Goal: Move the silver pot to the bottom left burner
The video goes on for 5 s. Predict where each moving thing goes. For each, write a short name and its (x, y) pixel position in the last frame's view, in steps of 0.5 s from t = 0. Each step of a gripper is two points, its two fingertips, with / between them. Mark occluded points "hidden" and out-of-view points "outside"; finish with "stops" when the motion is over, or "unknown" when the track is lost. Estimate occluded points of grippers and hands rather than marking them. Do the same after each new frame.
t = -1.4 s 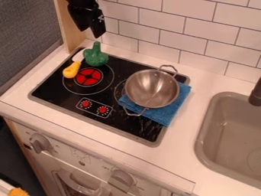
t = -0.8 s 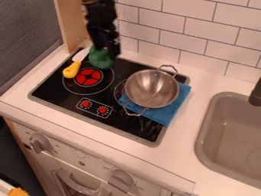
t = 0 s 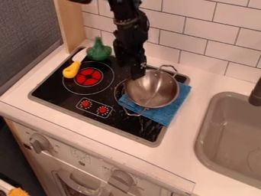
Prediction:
silver pot: (151, 89) (150, 88) (148, 90) (131, 62) (91, 59) (72, 76) (65, 82) (62, 83) (60, 83) (58, 83) (57, 83)
black robot gripper: (122, 66)/(136, 79) (130, 78)/(136, 83) (133, 79)/(136, 81) (115, 46)/(118, 49) (74, 44)/(77, 46) (56, 60)/(59, 63) (48, 66)/(51, 69) (46, 67)/(50, 70) (44, 59)/(52, 63) (42, 50)/(55, 54) (40, 40)/(58, 46)

